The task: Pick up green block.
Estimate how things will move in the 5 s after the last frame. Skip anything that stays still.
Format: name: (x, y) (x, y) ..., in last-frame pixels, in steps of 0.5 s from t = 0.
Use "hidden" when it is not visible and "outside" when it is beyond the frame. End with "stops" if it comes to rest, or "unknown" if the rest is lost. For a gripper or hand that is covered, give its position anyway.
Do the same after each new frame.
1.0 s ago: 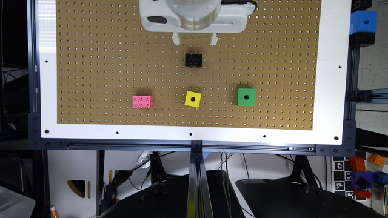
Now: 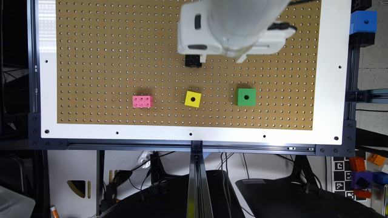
gripper: (221, 58) (242, 77) (251, 87) (250, 89) (253, 96) (250, 96) (247, 97) (244, 98) (244, 98) (244, 99) (248, 99)

